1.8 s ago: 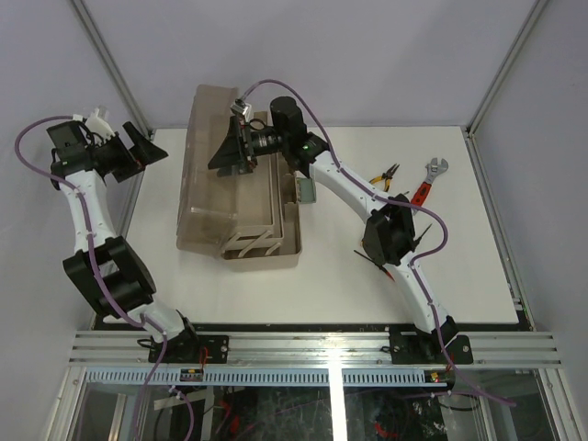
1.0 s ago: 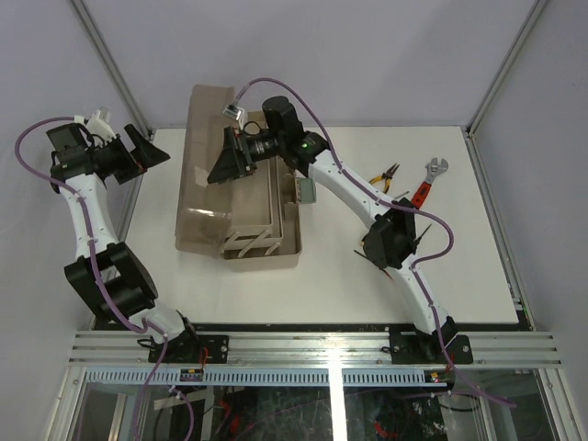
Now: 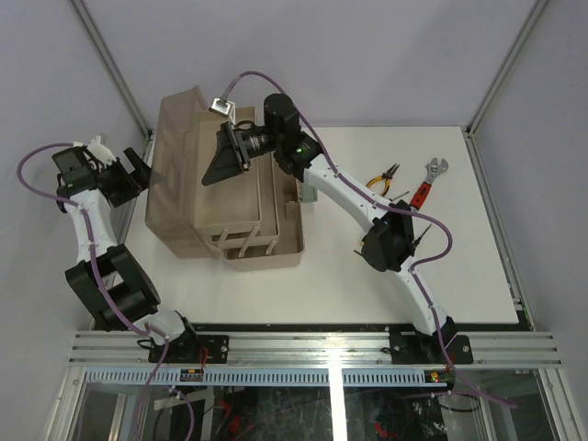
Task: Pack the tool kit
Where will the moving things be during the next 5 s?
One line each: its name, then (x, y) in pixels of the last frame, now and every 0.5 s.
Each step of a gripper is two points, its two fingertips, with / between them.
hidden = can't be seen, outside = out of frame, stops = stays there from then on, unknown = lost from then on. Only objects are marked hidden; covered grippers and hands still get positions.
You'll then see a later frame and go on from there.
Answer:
beige cantilever toolbox: (228, 180) (225, 182) (224, 182) (224, 182) (230, 184) (232, 199) stops
robot's left gripper: (139, 191)/(162, 176) (131, 195)/(154, 180) (129, 197)/(152, 183) (130, 199)/(154, 186) (136, 213)/(159, 199) (116, 222)/(139, 206) (116, 214)/(138, 197) (93, 154)/(119, 141) (167, 140)/(192, 135) (162, 162)/(192, 155) (158, 169)/(188, 161)
robot's right gripper: (203, 183)/(202, 183) (228, 155)/(243, 155) (283, 137)/(308, 137) (290, 168)/(313, 168) (296, 167)/(297, 167) (305, 169)/(305, 169) (302, 171)/(306, 171) (293, 136)/(321, 137) (410, 133)/(441, 143) (426, 172)/(455, 183) (422, 168)/(446, 180)

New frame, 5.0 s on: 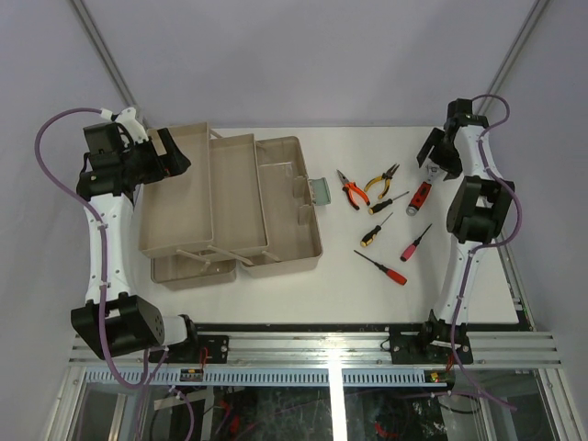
red-handled adjustable wrench: (426, 186) (426, 186) (426, 186) (424, 189) (425, 203) (425, 212) (421, 199) (409, 184) (328, 175) (298, 192) (279, 212)
robot's left gripper: (158, 169)/(188, 161) (158, 169)/(188, 161) (160, 174)/(190, 166) (162, 176)/(191, 168) (163, 178)/(193, 170) (165, 180)/(194, 172) stops
robot's right gripper: (421, 167)/(444, 179) (421, 175)/(436, 184) (422, 177)/(434, 185) (426, 185)/(431, 188) (426, 198)/(432, 201) (426, 207)/(432, 209) (422, 191)/(428, 194) (410, 176)/(416, 178) (318, 166)/(324, 166) (291, 186)/(297, 185) (274, 202)/(280, 201)

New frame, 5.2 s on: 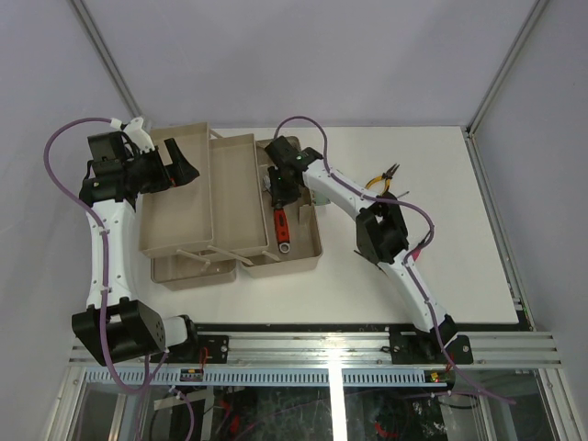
orange-handled pliers: hidden hidden (353, 189) (353, 189) (353, 189) (353, 189) (351, 177) (344, 142) (309, 132) (254, 168) (237, 178)
robot's right gripper: (275, 204)/(281, 204) (266, 210)/(284, 209) (262, 158)/(287, 157) (350, 137)/(371, 138) (358, 192)/(366, 190) (345, 204)/(359, 200) (350, 204)/(351, 204) (350, 146)/(350, 146) (275, 160)/(275, 160) (250, 183)/(250, 183) (232, 196)/(232, 196)

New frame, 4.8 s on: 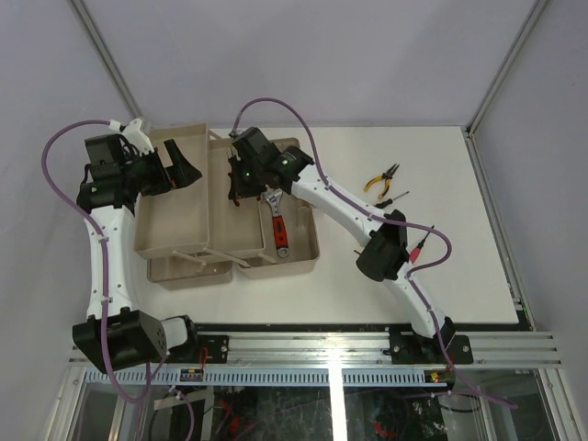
orange-handled pliers: (241, 178) (229, 178) (233, 179) (242, 173) stops
yellow-handled pliers: (382, 181) (382, 181) (382, 181) (382, 181) (382, 181) (382, 181) (382, 181) (382, 181) (382, 181) (387, 154) (347, 154)
robot's right gripper: (234, 196)/(234, 196) (220, 196)/(220, 196) (225, 199)/(225, 199) (229, 181)/(242, 180) (244, 156)/(263, 154) (388, 146)/(405, 152) (380, 194)/(396, 199) (384, 185)/(400, 191) (386, 189)/(392, 190) (389, 183)/(389, 183) (359, 122)/(359, 122)

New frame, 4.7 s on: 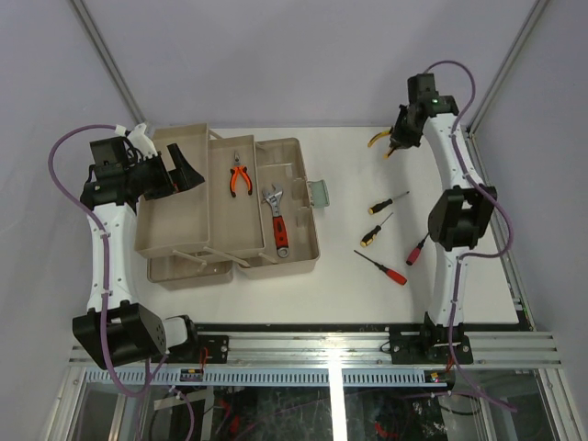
yellow-handled pliers: (390, 137) (310, 169) (243, 202) (233, 221) (230, 225) stops
black and yellow screwdriver: (388, 203) (388, 203) (388, 203) (388, 203) (388, 203) (388, 203) (388, 203) (388, 203) (388, 204) (385, 192) (329, 135)
robot's left gripper: (175, 186)/(203, 178) (175, 184)/(203, 176) (175, 184)/(203, 176) (175, 184)/(203, 176) (175, 184)/(203, 176) (176, 184)/(203, 176) (176, 184)/(203, 176) (176, 184)/(203, 176) (177, 184)/(204, 176) (178, 182)/(205, 175) (232, 171)/(251, 171)
robot's right gripper: (393, 147)/(393, 147) (296, 153)/(296, 153) (250, 211)/(250, 211) (241, 227)/(241, 227) (233, 228)/(242, 221) (279, 147)/(296, 141) (392, 179)/(404, 184) (384, 201)/(392, 206) (382, 202)/(390, 208) (385, 203)/(385, 204) (338, 115)/(339, 115)

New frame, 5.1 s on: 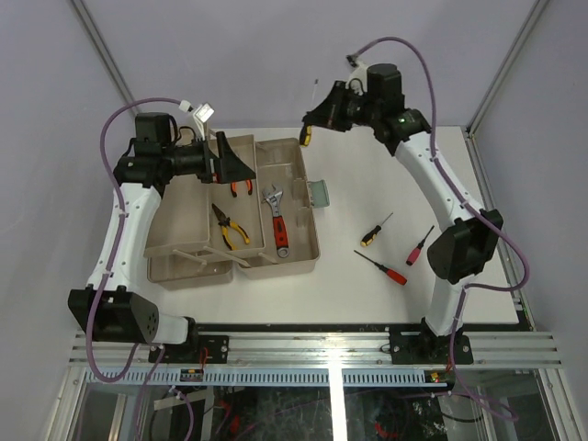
black and yellow screwdriver: (309, 115) (280, 129) (264, 133) (258, 135) (249, 132) (233, 140) (210, 154) (188, 168) (193, 174) stops
black and yellow screwdriver: (376, 230) (376, 230) (376, 230) (376, 230) (376, 230) (376, 230) (376, 230) (376, 230) (378, 231) (374, 231) (344, 159)
robot's left gripper: (239, 173)/(257, 173) (253, 177)/(268, 178) (261, 169)/(275, 169) (264, 165)/(271, 164) (264, 164)/(267, 164) (202, 152)/(207, 151) (188, 176)/(193, 174) (190, 190)/(196, 188) (186, 190)/(202, 183) (180, 182)/(197, 176) (199, 144)/(218, 141)
robot's right gripper: (308, 119)/(309, 120) (277, 134)/(277, 134) (259, 142)/(259, 142) (256, 143)/(256, 143) (249, 143)/(263, 144) (314, 123)/(340, 129) (357, 192)/(380, 196) (364, 223)/(386, 226) (367, 234)/(388, 240) (373, 234)/(374, 234) (345, 167)/(346, 168)

